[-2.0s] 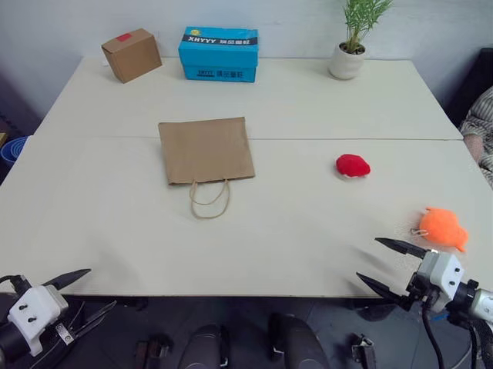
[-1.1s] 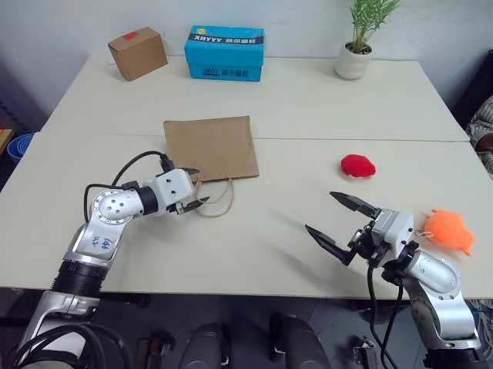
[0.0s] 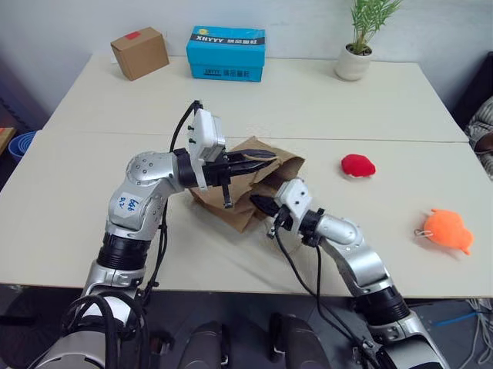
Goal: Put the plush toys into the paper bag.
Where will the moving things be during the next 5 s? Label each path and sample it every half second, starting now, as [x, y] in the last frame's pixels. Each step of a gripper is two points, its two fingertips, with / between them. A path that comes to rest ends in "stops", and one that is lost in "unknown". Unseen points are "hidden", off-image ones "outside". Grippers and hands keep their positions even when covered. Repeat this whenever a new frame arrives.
brown paper bag: [245, 184] [243, 184] [243, 188] [248, 193] [247, 195] [242, 191] [238, 184] [240, 189] [250, 194] [247, 194] [239, 193]
orange plush toy: [448, 231] [448, 231] [449, 232] [454, 236] [449, 232] [434, 228] [347, 206] [277, 196] [271, 195] [264, 197] [246, 200]
left gripper: [277, 155]/[273, 161] [257, 102]/[257, 107] [262, 111]/[262, 115] [274, 143]/[274, 148] [276, 145]/[276, 149] [264, 144]/[263, 148] [255, 132]/[254, 137] [268, 137]/[268, 141] [269, 137]/[269, 142] [267, 140]/[267, 144] [266, 143]/[266, 148]
right gripper: [253, 196]/[250, 198] [259, 206]/[256, 211] [292, 207]/[280, 220] [374, 203]/[344, 228] [455, 215]/[416, 228] [428, 212]/[411, 222] [343, 194]/[330, 203] [267, 183]/[256, 195] [269, 178]/[255, 198] [327, 176]/[308, 196] [389, 168]/[359, 187]

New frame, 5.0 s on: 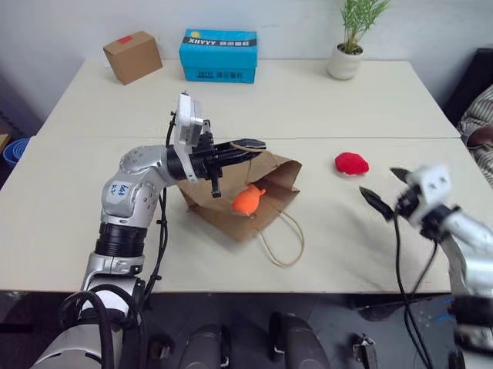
brown paper bag: [239, 193] [243, 193] [241, 193] [239, 193] [236, 194] [239, 191] [247, 185] [277, 174] [279, 168] stops
orange plush toy: [246, 200] [251, 200] [250, 200] [246, 201] [243, 201] [242, 199] [250, 197] [270, 181] [273, 178] stops
red plush toy: [351, 165] [354, 164] [309, 191] [283, 188] [262, 186] [264, 183] [275, 181] [294, 168] stops
left gripper: [266, 143]/[266, 148] [263, 145]/[263, 149] [268, 146]/[268, 150] [269, 146]/[269, 151] [269, 146]/[269, 151] [270, 146]/[270, 151] [271, 145]/[271, 149] [270, 117]/[272, 121] [225, 104]/[236, 135] [237, 140]/[255, 170] [254, 165]/[279, 191]
right gripper: [389, 168]/[359, 187] [357, 158]/[343, 167] [308, 188]/[303, 197] [290, 179]/[276, 195] [284, 175]/[267, 197] [298, 189]/[289, 200] [320, 195]/[319, 198] [342, 136]/[340, 139] [337, 135]/[333, 141] [360, 182]/[347, 205] [374, 218]/[354, 256]

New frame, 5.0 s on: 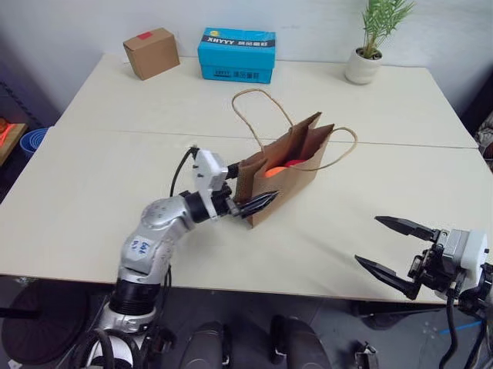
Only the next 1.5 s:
brown paper bag: [281, 171] [288, 175] [280, 204] [274, 200]
orange plush toy: [276, 179] hidden hidden [266, 199]
left gripper: [254, 165]/[279, 191] [267, 172]/[271, 175] [243, 186]/[247, 199] [230, 176]/[234, 200]
right gripper: [374, 218]/[354, 256] [382, 214]/[357, 254] [406, 224]/[379, 265] [394, 221]/[371, 262]

